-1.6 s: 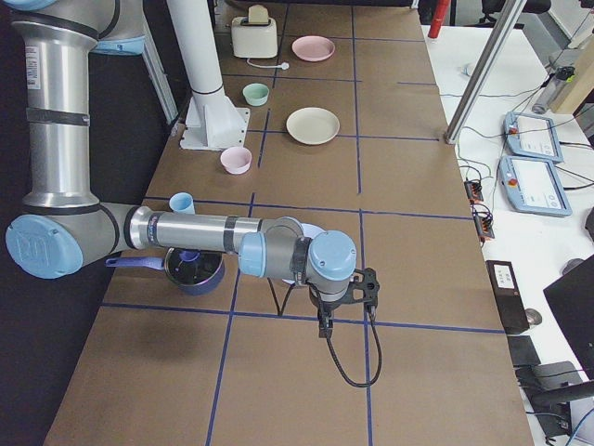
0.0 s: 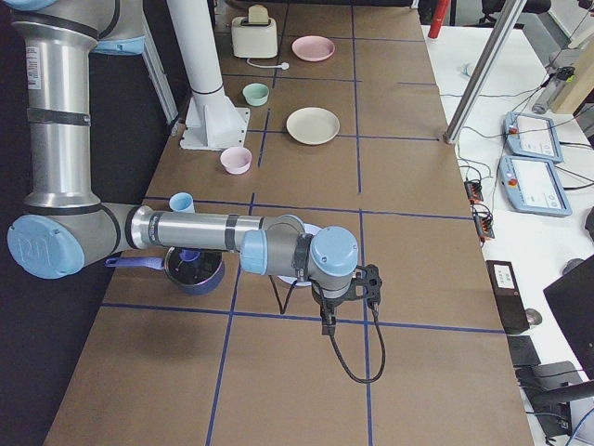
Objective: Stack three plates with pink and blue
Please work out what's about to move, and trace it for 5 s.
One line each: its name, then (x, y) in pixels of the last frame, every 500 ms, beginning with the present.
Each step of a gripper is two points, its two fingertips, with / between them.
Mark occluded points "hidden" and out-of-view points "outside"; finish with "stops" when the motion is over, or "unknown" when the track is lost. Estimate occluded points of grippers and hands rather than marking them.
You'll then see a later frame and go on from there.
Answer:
pink plate: (313, 48) (313, 48) (313, 48) (313, 48) (313, 48) (313, 49) (315, 47) (320, 43) (330, 54) (326, 78) (315, 103)
robot's left gripper: (328, 4)/(327, 9) (321, 22)/(321, 27) (315, 35)/(316, 41) (313, 41)/(314, 47) (312, 45)/(312, 50) (313, 49)/(312, 51) (311, 47)/(311, 47) (318, 39)/(318, 39) (330, 43)/(330, 43) (318, 74)/(318, 74) (303, 98)/(303, 98)
robot's right gripper: (327, 290)/(327, 325) (327, 290)/(328, 325) (328, 289)/(328, 324) (328, 289)/(328, 324) (328, 288)/(329, 323) (329, 286)/(330, 320) (330, 283)/(332, 318) (333, 278)/(336, 313) (332, 275)/(335, 309) (332, 270)/(334, 304) (332, 270)/(334, 304)

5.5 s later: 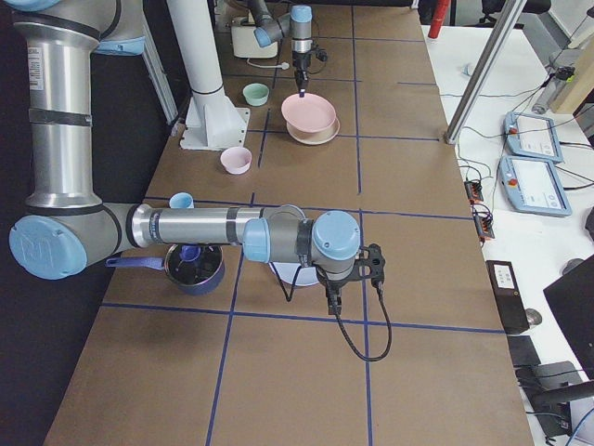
pink plate: (308, 112) (310, 116) (311, 120) stops
light blue plate: (303, 254) (303, 254) (303, 254) (303, 254) (303, 254) (303, 254) (303, 254) (303, 253) (303, 252) (321, 223) (343, 188)
robot's left gripper: (299, 103)/(299, 103) (300, 104)/(300, 105) (300, 100)/(304, 104) (302, 87)/(309, 92) (301, 71)/(307, 78) (300, 61)/(304, 68) (303, 53)/(306, 60) (304, 51)/(307, 59) (304, 51)/(307, 58) (305, 47)/(308, 55) (315, 33)/(316, 41)
robot's right gripper: (331, 270)/(333, 305) (330, 271)/(333, 305) (330, 270)/(332, 304) (325, 267)/(327, 298) (316, 279)/(315, 309) (309, 274)/(308, 302) (302, 272)/(302, 300) (301, 279)/(301, 297) (302, 282)/(303, 285) (313, 268)/(313, 270) (336, 223)/(336, 225)

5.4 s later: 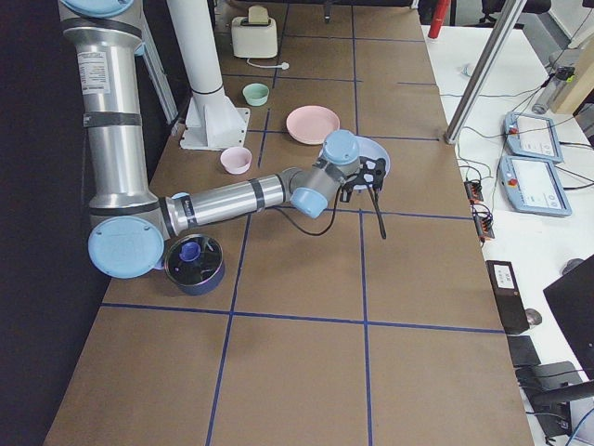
light blue plate: (358, 163) (347, 129) (336, 122) (326, 118) (315, 115) (313, 118) stops
robot's left gripper: (325, 25)/(324, 33) (332, 14)/(330, 21) (332, 13)/(330, 20) (331, 14)/(329, 21) (331, 14)/(329, 21) (331, 14)/(329, 21) (330, 14)/(328, 21) (331, 7)/(329, 14) (327, 6)/(325, 12) stops
robot's right gripper: (350, 189)/(349, 190) (339, 147)/(339, 148) (315, 136)/(315, 137) (306, 130)/(306, 131) (307, 130)/(307, 131) (309, 124)/(307, 135) (316, 123)/(312, 142) (328, 142)/(328, 160) (339, 177)/(344, 198) (337, 224)/(345, 249) (329, 269)/(335, 300)

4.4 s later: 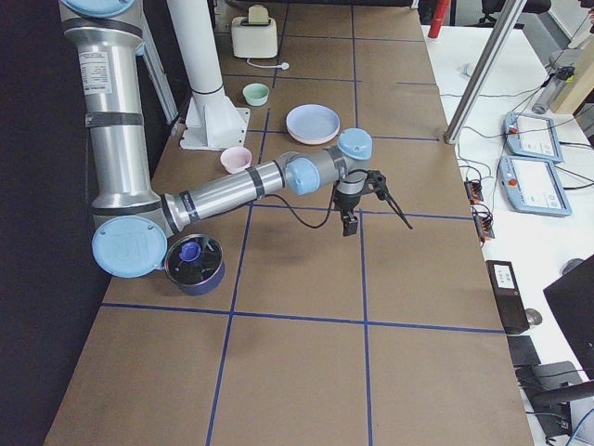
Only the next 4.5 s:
robot's right gripper: (338, 211)/(346, 234) (331, 259)/(337, 289) (323, 293)/(327, 325) (323, 299)/(325, 333) stops

